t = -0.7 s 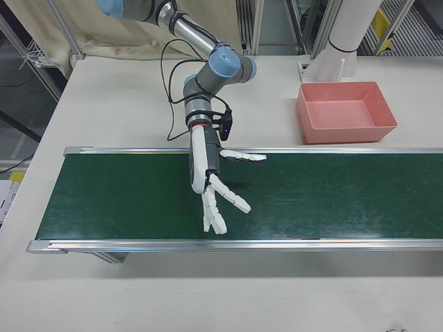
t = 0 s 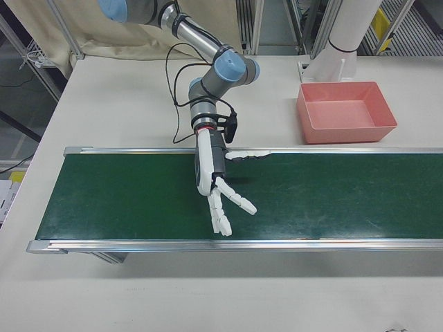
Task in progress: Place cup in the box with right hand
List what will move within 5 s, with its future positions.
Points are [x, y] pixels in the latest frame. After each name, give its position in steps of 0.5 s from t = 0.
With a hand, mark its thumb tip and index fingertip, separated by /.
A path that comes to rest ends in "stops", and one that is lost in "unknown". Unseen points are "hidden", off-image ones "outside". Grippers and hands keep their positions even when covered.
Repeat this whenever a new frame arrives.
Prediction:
blue plastic cup: hidden hidden hidden hidden hidden hidden hidden [430, 188] [394, 188] [359, 188] [322, 187]
white five-fingered robot hand: [269, 153]/[255, 212] [272, 158]/[257, 214] [275, 162]/[259, 216] [276, 164]/[261, 217] [277, 163]/[262, 218] [277, 163]/[263, 219] [278, 165]/[264, 220] [280, 167]/[265, 220] [283, 165]/[270, 218] [286, 163]/[274, 216] [288, 161]/[277, 214]

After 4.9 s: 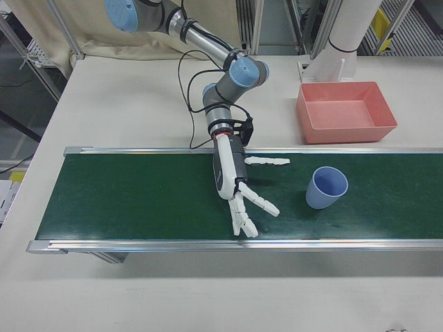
blue plastic cup: [327, 187] [284, 187] [248, 185] [228, 178] [268, 137] [313, 101] [349, 76] [352, 88] [347, 108] [345, 120] [347, 121]
white five-fingered robot hand: [289, 161]/[278, 214] [281, 160]/[269, 216] [270, 162]/[258, 212] [248, 171]/[242, 195] [283, 126]/[289, 141] [326, 86]/[338, 97] [361, 64]/[374, 68] [368, 53]/[388, 67] [370, 44]/[396, 72] [359, 44]/[387, 84] [324, 60]/[344, 111]

